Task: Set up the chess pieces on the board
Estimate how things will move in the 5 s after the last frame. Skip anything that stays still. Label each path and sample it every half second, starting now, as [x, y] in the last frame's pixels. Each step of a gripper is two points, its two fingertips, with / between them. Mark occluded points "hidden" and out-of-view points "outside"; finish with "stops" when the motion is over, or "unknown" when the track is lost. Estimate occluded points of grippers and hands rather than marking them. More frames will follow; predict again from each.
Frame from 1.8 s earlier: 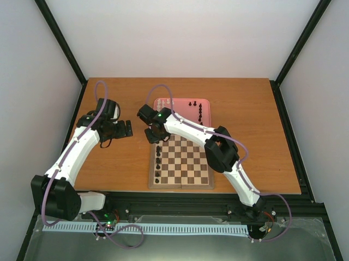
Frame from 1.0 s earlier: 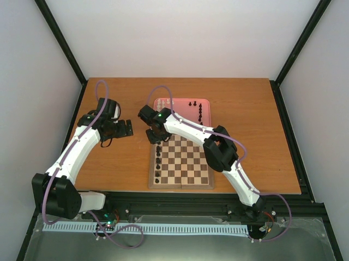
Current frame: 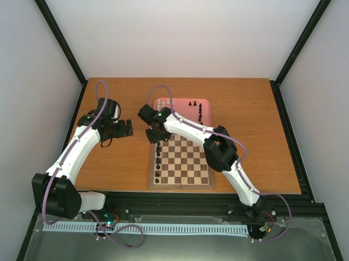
robot's right gripper: [154, 140]/[159, 138] [160, 118]/[169, 116] [187, 98]/[195, 98] [192, 97]/[199, 97] [192, 98]/[197, 98] [192, 99]/[197, 99] [192, 100]/[198, 101] [193, 100]/[197, 101] [193, 102]/[196, 102] [194, 102]/[195, 102] [195, 94]/[196, 94]

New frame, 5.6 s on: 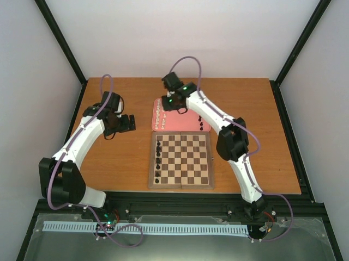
robot's right gripper: [168, 107]/[169, 106] [161, 132]/[162, 131] [156, 134]/[158, 134] [155, 133]/[156, 132] [155, 135]/[157, 135] [156, 136]/[157, 136] [156, 137]/[159, 136] [156, 137]/[160, 136] [156, 137]/[159, 135] [154, 136]/[161, 134] [158, 125]/[167, 122]

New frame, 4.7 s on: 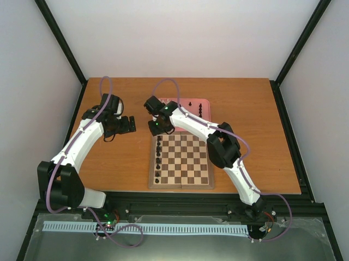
robot's right gripper: [153, 133]/[161, 131] [183, 115]/[193, 114] [199, 125]/[208, 124] [200, 129]/[207, 128] [199, 130]/[204, 129] [201, 129]/[202, 129] [199, 122]/[200, 122] [168, 132]/[169, 131] [166, 137]/[167, 137] stops

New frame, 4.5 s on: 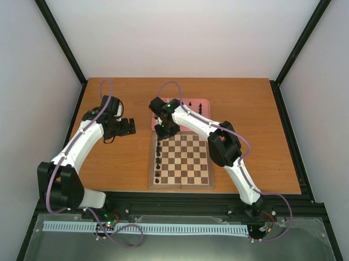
robot's right gripper: [164, 139]/[165, 138] [164, 139]/[166, 139] [164, 140]/[166, 139] [165, 140]/[167, 139] [164, 140]/[167, 138] [164, 139]/[169, 137] [163, 135]/[168, 133] [186, 115]/[192, 114] [199, 121]/[205, 120] [199, 124]/[204, 123] [201, 125]/[203, 125]

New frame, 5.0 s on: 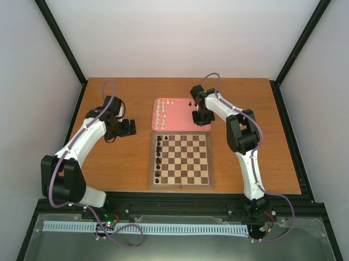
black chess pawn: [201, 124] hidden hidden hidden hidden hidden [165, 144] stops
robot's right gripper: [201, 125]/[203, 125] [202, 125]/[203, 124] [189, 122]/[190, 122] [170, 141]/[171, 141] [167, 144]/[168, 144] [165, 145]/[166, 145] [165, 145]/[166, 145] [163, 146]/[167, 144] [164, 132]/[172, 129] [181, 106]/[191, 105] [185, 102]/[194, 102]

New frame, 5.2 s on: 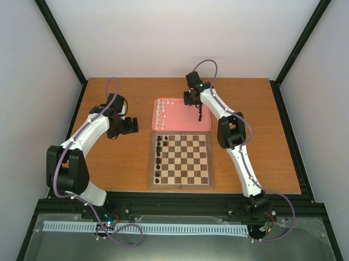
robot's right gripper: [186, 102]/[193, 102] [185, 102]/[191, 102] [187, 102]/[191, 102] [190, 103]/[191, 103] [191, 102]/[192, 102] [172, 130]/[173, 130] [162, 145]/[163, 144] [164, 148]/[165, 148] stops

